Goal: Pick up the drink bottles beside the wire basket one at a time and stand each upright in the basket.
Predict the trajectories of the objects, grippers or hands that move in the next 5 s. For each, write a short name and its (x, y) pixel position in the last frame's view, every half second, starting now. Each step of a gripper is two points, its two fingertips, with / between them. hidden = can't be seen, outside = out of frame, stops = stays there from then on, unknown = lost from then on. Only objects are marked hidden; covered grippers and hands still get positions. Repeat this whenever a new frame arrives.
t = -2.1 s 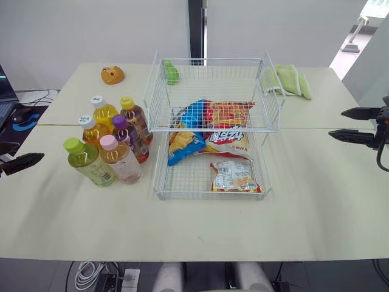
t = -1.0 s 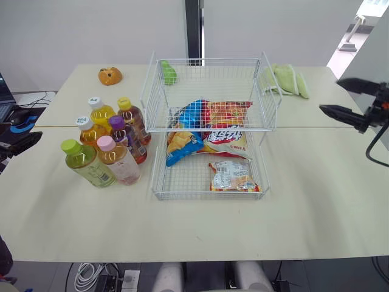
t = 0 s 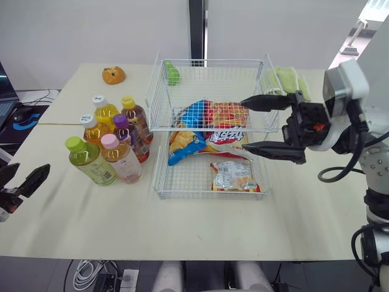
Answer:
green tea bottle with green cap: (93, 163) (93, 163) (93, 163) (93, 163) (93, 163) (93, 162) (83, 166) (48, 152) (31, 114) (74, 68) (142, 49)
left gripper: (19, 164)/(50, 164) (7, 176)/(44, 178) (49, 145)/(80, 149) (57, 142)/(85, 146) (65, 139)/(91, 144) (71, 137)/(95, 142) (58, 141)/(80, 144) outside outside (42, 18)/(62, 23) (124, 2)/(141, 4)
right gripper: (240, 103)/(241, 146) (243, 109)/(243, 151) (243, 107)/(243, 148) (243, 103)/(241, 144) (242, 99)/(239, 139) (242, 95)/(237, 135) (239, 98)/(237, 139) (234, 100)/(234, 143) (235, 97)/(233, 139) (249, 91)/(242, 129) (265, 87)/(251, 123)

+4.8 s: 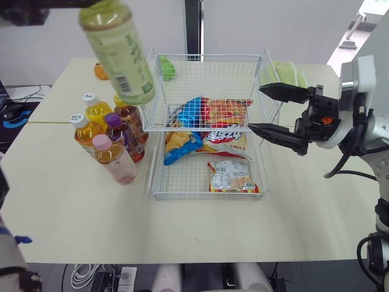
green tea bottle with green cap: (117, 47) (181, 50) (228, 55) (241, 60) stops
left gripper: (91, 0)/(109, 0) (174, 4)/(188, 10) (233, 9)/(244, 21) (240, 11)/(250, 24) (219, 6)/(230, 12) (198, 0)/(210, 0) (58, 17)/(88, 35) (9, 177)/(41, 175) (16, 181)/(51, 178) (48, 122)/(81, 126) (72, 114)/(101, 119)
right gripper: (258, 89)/(247, 125) (274, 84)/(256, 119) (284, 82)/(261, 115) (281, 82)/(258, 115) (275, 82)/(253, 115) (269, 82)/(248, 116) (231, 91)/(226, 131) (208, 94)/(213, 140) (210, 95)/(214, 141) (219, 90)/(218, 133) (222, 88)/(218, 130)

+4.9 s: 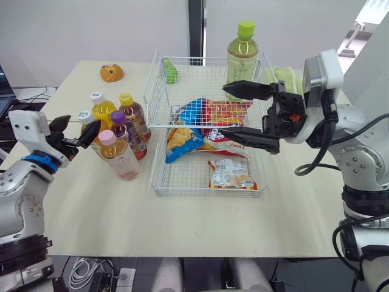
orange drink bottle with white cap: (100, 138) (100, 138) (100, 138) (94, 141) (91, 123) (99, 72) (106, 21) (176, 40) (202, 55) (205, 57) (204, 60)
left gripper: (70, 115)/(100, 120) (77, 112)/(106, 117) (82, 111)/(106, 115) (76, 114)/(95, 116) (69, 117)/(89, 119) outside outside (187, 0)/(199, 9) (205, 13)/(219, 25) (215, 10)/(228, 23) (210, 2)/(230, 22)
right gripper: (222, 88)/(218, 130) (223, 87)/(219, 129) (225, 86)/(220, 128) (225, 86)/(220, 127) (225, 85)/(219, 125) (224, 81)/(216, 120) (223, 77)/(214, 114) (248, 75)/(232, 109) (260, 78)/(240, 111) (264, 77)/(244, 111) (264, 77)/(244, 111)

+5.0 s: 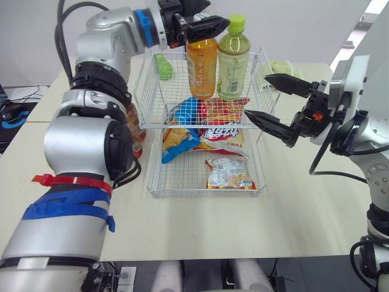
yellow drink bottle with white cap: hidden (108, 118) (108, 118) (108, 118) (108, 118) (108, 118) (108, 118) (107, 118) (104, 118) (93, 79) (81, 24)
left gripper: (210, 2)/(230, 22) (119, 0)/(140, 0) (3, 91)/(33, 92) (10, 169)/(44, 162) (33, 138)/(67, 136) (58, 110)/(89, 112) (82, 97)/(110, 101) (86, 95)/(111, 99) (88, 94)/(106, 95) outside outside
right gripper: (264, 77)/(244, 111) (252, 81)/(237, 116) (222, 80)/(216, 119) (211, 83)/(209, 123) (214, 82)/(211, 122) (218, 80)/(214, 121) (228, 77)/(221, 118) (232, 74)/(223, 116) (232, 74)/(223, 116) (229, 76)/(220, 116) (224, 78)/(216, 116)

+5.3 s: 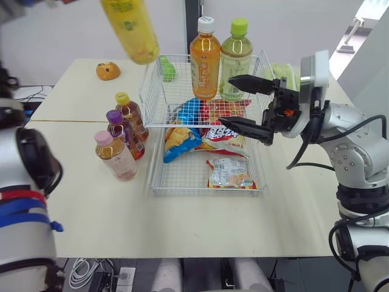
green tea bottle with green cap: (234, 61) (234, 61) (234, 61) (234, 61) (234, 61) (234, 61) (242, 66) stops
orange drink bottle with white cap: (204, 60) (204, 60) (204, 60) (204, 60) (204, 60) (204, 60) (213, 65) stops
yellow drink bottle with white cap: (128, 17) (165, 42) (174, 55) (175, 56) (176, 58) (179, 60) (186, 62) stops
left gripper: outside (169, 7)/(187, 19) (145, 7)/(165, 18) (105, 5)/(128, 16) (64, 4)/(91, 13) (27, 122)/(59, 125) (39, 155)/(71, 156) (49, 171)/(83, 171) (55, 167)/(90, 168) (62, 163)/(97, 165) (82, 141)/(116, 146)
right gripper: (228, 80)/(218, 119) (240, 78)/(227, 118) (243, 80)/(229, 119) (241, 83)/(228, 122) (238, 87)/(227, 125) (224, 103)/(219, 145) (238, 134)/(235, 179) (242, 139)/(235, 180) (240, 143)/(236, 185) (238, 147)/(238, 189) (238, 143)/(236, 185)

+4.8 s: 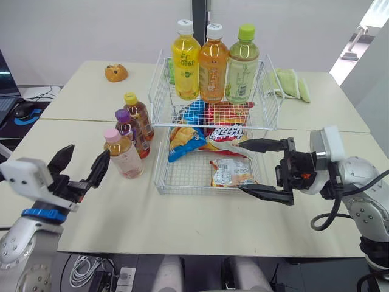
pink-labelled bottle with pink cap: (120, 158) (120, 158) (121, 157) (120, 153) (103, 143) (90, 119) (160, 87) (217, 66) (235, 73) (246, 86) (243, 87)
left gripper: (74, 145)/(109, 150) (95, 134)/(127, 141) (105, 130)/(134, 135) (103, 126)/(122, 129) (80, 109)/(102, 115) (56, 68)/(83, 79) (142, 17)/(165, 36) (218, 6)/(236, 28) (242, 21)/(257, 43) (255, 41)/(269, 63) (248, 12)/(265, 41)
right gripper: (238, 144)/(237, 186) (238, 142)/(235, 183) (238, 141)/(234, 181) (237, 140)/(233, 180) (235, 138)/(231, 178) (235, 135)/(231, 175) (254, 129)/(243, 166) (271, 126)/(252, 159) (275, 126)/(254, 158) (277, 127)/(255, 157) (275, 125)/(254, 156)

